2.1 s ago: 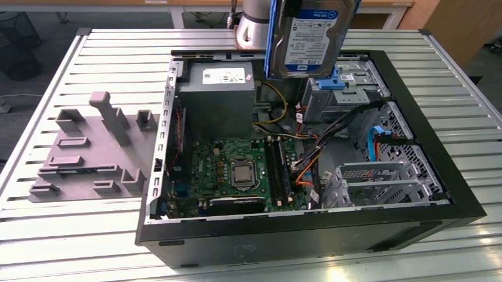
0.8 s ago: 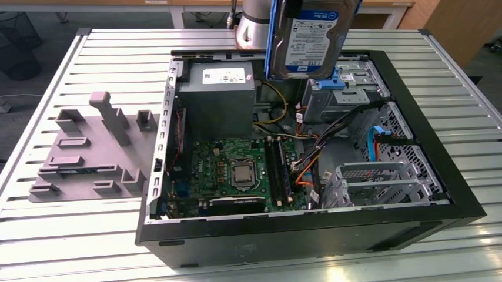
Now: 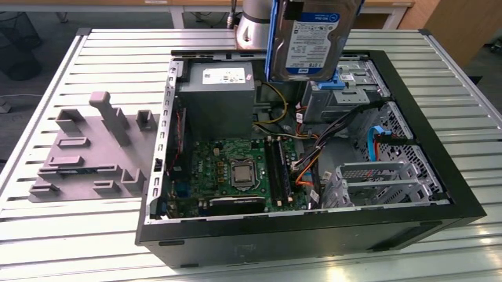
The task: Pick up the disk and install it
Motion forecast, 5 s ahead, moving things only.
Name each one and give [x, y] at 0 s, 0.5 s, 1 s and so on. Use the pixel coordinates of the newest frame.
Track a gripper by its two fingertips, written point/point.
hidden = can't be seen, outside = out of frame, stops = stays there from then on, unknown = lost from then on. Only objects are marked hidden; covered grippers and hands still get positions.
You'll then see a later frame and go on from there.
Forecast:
hard disk in blue caddy: [312, 39] [313, 41] [315, 42] [315, 43] [317, 47] [320, 52] [321, 54] [324, 62] [328, 72] [332, 81] [337, 91]
black Robotiq gripper: [293, 20]/[293, 9] [293, 22]/[293, 11] [293, 24]/[293, 13] [294, 26]/[294, 15] [295, 31]/[295, 19] [297, 37]/[297, 25] [298, 40]/[297, 28] [300, 48]/[299, 35] [303, 60]/[301, 46] [306, 71]/[304, 56] [309, 83]/[307, 67]

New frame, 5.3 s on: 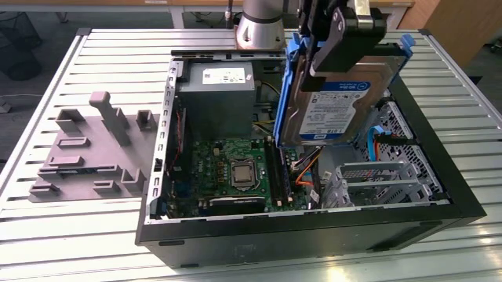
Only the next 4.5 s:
hard disk in blue caddy: [340, 96] [347, 101] [354, 105] [361, 109] [369, 113] [379, 115] [386, 120] [394, 125] [403, 127] [410, 128]
black Robotiq gripper: [311, 90]/[309, 74] [320, 96]/[317, 79] [328, 102]/[324, 84] [336, 107]/[332, 90] [345, 113]/[340, 95] [357, 115]/[352, 97] [366, 121]/[360, 103] [374, 127]/[368, 108] [385, 129]/[379, 110] [395, 131]/[388, 112]

